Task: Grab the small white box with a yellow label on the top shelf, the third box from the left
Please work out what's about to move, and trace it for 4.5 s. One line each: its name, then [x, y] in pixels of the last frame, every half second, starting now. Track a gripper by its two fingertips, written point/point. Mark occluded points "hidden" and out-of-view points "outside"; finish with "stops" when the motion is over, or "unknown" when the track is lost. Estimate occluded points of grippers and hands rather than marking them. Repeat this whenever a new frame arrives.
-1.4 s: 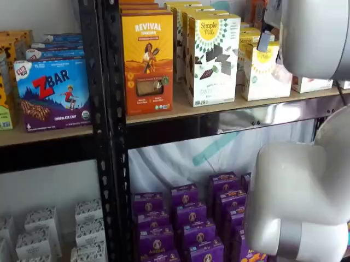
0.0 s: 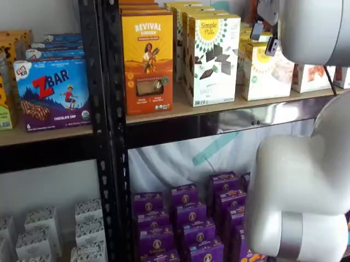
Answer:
small white box with yellow label: [267, 71] [267, 71] [267, 71] [267, 71] [267, 71] [268, 72] [269, 72] [270, 72] [273, 72] [278, 74]
robot gripper: [254, 39]/[270, 55] [256, 43]/[272, 61] [259, 46]/[274, 65] [258, 49]/[272, 67] [257, 51]/[270, 69] [258, 55]/[269, 70] [261, 60]/[268, 70] [263, 63]/[267, 70] [266, 63]/[271, 70] [270, 65]/[275, 72]

